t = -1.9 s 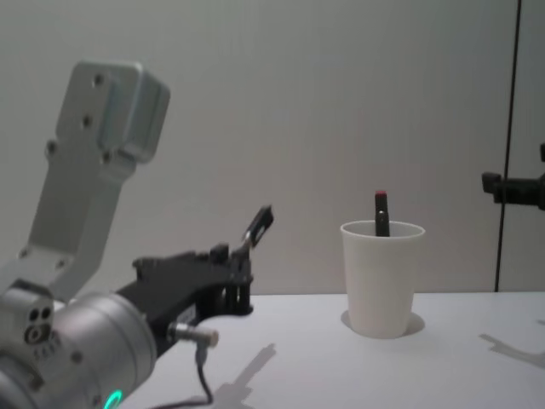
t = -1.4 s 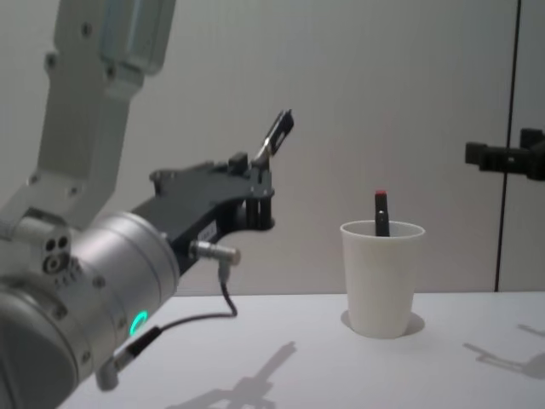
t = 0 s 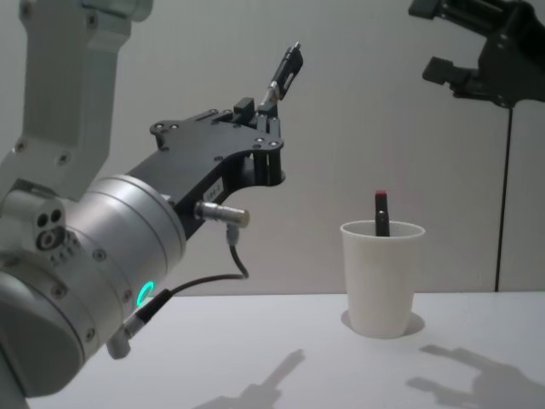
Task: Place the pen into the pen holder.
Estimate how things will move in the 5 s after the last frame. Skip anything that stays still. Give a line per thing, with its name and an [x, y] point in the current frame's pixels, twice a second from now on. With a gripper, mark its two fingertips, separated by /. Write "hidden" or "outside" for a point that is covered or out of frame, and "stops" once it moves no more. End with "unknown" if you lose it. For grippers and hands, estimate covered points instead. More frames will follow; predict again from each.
right gripper: [419, 8]/[433, 71] [379, 37]/[397, 101] [340, 66]/[361, 132] [304, 61]/[326, 133] [275, 38]/[298, 116] [261, 29]/[286, 108] [261, 33]/[286, 109] [263, 41]/[286, 105] [268, 57]/[284, 92] [272, 66]/[281, 83] [273, 67]/[281, 83]

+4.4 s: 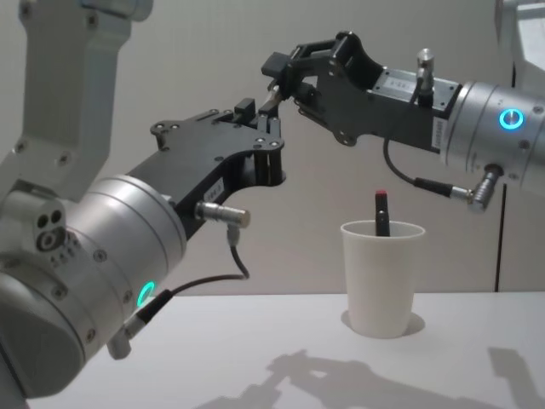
black retractable pen: [273, 97] [275, 99] [275, 99] [277, 98] [285, 94] [292, 91] [315, 88] [359, 86] [403, 84] [429, 79] [434, 90]
left gripper: [247, 105]/[270, 109] [247, 104]/[269, 107] [245, 103]/[271, 107] [237, 101]/[282, 108] [227, 100]/[293, 109] [217, 99]/[304, 111] [211, 99]/[311, 112] stops
right gripper: [272, 66]/[281, 83] [273, 67]/[281, 83] [273, 67]/[281, 83] [275, 66]/[283, 81] [284, 59]/[292, 74] [293, 53]/[302, 67] [316, 48]/[326, 60] [360, 46]/[371, 55] [405, 43]/[416, 50] [428, 38]/[440, 42] [427, 50]/[440, 52]

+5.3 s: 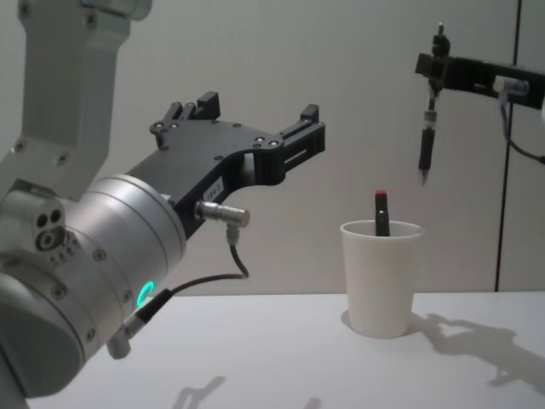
black retractable pen: [433, 105] [421, 123] [405, 145] [398, 184] [400, 235] [400, 255] stops
left gripper: [211, 99]/[311, 112] [211, 99]/[311, 112] [211, 99]/[311, 112] [211, 99]/[311, 112] [211, 99]/[311, 112] [211, 99]/[311, 112] [211, 100]/[310, 113] [204, 124]/[297, 141] [193, 163]/[276, 186] [188, 179]/[267, 204] [188, 179]/[267, 204]
right gripper: [422, 65]/[435, 66] [411, 85]/[424, 84] [395, 108]/[408, 107] [378, 121]/[403, 119] [361, 125]/[408, 124] [384, 117]/[442, 115] [466, 113]/[516, 109] [494, 129]/[543, 125] [487, 159]/[543, 155] [479, 193]/[543, 187] [473, 219]/[543, 210]

